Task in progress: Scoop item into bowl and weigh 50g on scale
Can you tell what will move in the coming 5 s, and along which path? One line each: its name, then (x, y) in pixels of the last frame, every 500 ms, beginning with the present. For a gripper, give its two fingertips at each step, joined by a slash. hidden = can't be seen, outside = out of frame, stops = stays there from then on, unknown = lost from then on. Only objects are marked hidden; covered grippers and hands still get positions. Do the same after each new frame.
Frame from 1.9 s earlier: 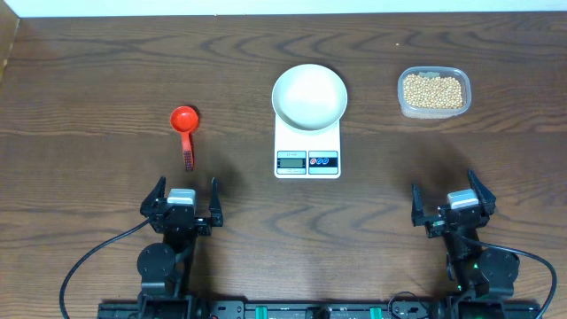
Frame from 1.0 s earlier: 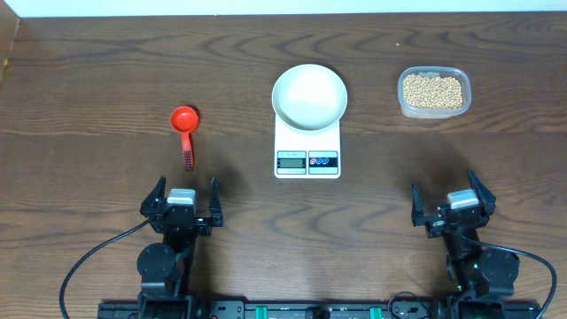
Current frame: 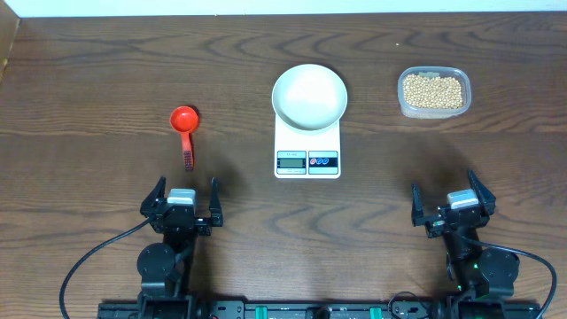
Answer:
robot's left gripper: (167, 178)/(214, 182) (167, 178)/(214, 182) (167, 178)/(214, 182) (167, 178)/(214, 182) (165, 175)/(212, 179) (161, 172)/(211, 176) (156, 154)/(208, 160) (165, 112)/(211, 116) (175, 108)/(215, 108) (162, 115)/(188, 111) (173, 118)/(185, 116)

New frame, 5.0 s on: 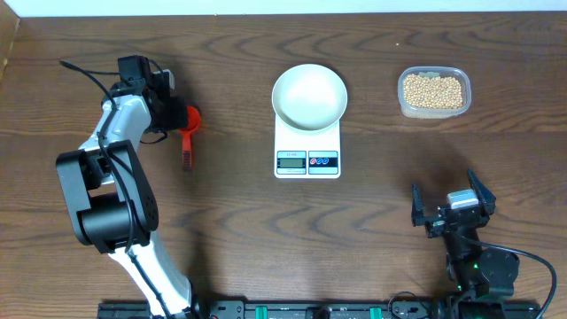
red measuring scoop: (187, 131) (189, 131) (187, 100) (203, 83) (234, 90) (244, 86) (254, 82) (269, 82) (281, 83) (288, 84) (289, 86)
robot's left gripper: (173, 118)/(185, 116) (178, 121)/(183, 120) (178, 109)/(179, 108) (196, 81)/(197, 79) (218, 97)/(219, 96) (235, 90)/(236, 89) (240, 85)/(240, 83) (250, 86)/(251, 84) (265, 90)/(265, 89) (273, 94)/(273, 92) (275, 98)/(276, 97)
robot's right gripper: (414, 183)/(465, 171) (414, 183)/(465, 171) (414, 183)/(465, 171) (414, 183)/(465, 171) (411, 179)/(464, 163) (396, 178)/(446, 149) (381, 112)/(410, 71) (364, 90)/(368, 75) (320, 85)/(327, 84) (300, 90)/(304, 90) (298, 91)/(298, 91)

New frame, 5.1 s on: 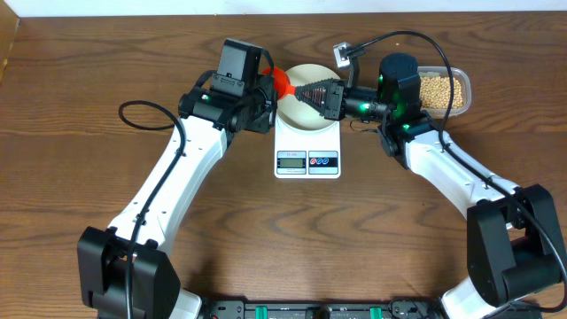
red measuring scoop: (289, 86) (305, 81) (353, 71) (422, 83) (452, 95) (455, 96) stops
robot's left gripper: (275, 99)/(275, 97) (252, 127)/(263, 94) (230, 115)/(254, 102) (266, 116)/(273, 116) (311, 165)/(313, 165) (311, 165)/(313, 166) (316, 158)/(317, 158) stops
robot's right gripper: (297, 91)/(297, 91) (312, 91)/(312, 91) (352, 74)/(352, 74) (446, 91)/(446, 91) (458, 101)/(458, 101) (459, 101)/(459, 101) (458, 103)/(458, 103) stops

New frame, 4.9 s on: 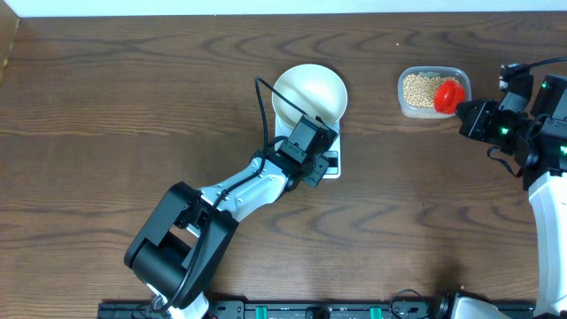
red measuring scoop: (455, 100) (455, 100) (455, 100) (455, 100) (455, 100) (465, 101) (469, 101) (469, 102) stops
robot's right gripper: (459, 106)/(459, 106) (459, 106)/(459, 106) (459, 107)/(459, 107) (459, 106)/(459, 106) (459, 106)/(459, 106) (468, 106)/(468, 106) (471, 106)/(471, 106) (469, 109)/(469, 109) stops

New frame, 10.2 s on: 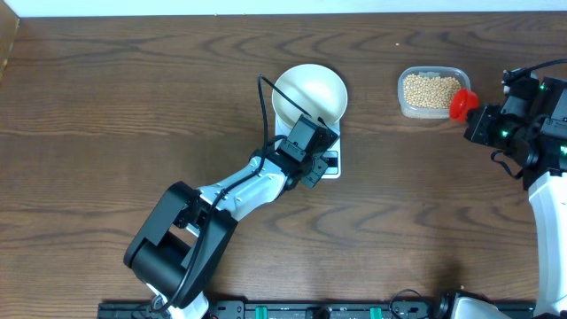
red measuring scoop: (469, 108) (470, 107) (470, 105) (467, 105) (468, 95) (480, 79) (478, 80) (477, 81) (474, 82) (467, 83) (451, 90)
robot's left gripper: (313, 159)/(314, 160) (313, 158)/(314, 159) (306, 110)/(308, 111) (284, 96)/(285, 97) (226, 95)/(228, 95) (254, 125)/(255, 126) (272, 156)/(273, 157) (265, 153)/(272, 158) (251, 144)/(286, 167) stops
robot's right gripper: (470, 113)/(470, 113) (470, 113)/(470, 113) (472, 108)/(472, 108) (470, 109)/(470, 109) (472, 95)/(472, 95) (477, 84)/(477, 84) (478, 82)/(478, 82) (478, 82)/(478, 82) (476, 85)/(476, 85) (461, 87)/(461, 87) (444, 89)/(444, 89)

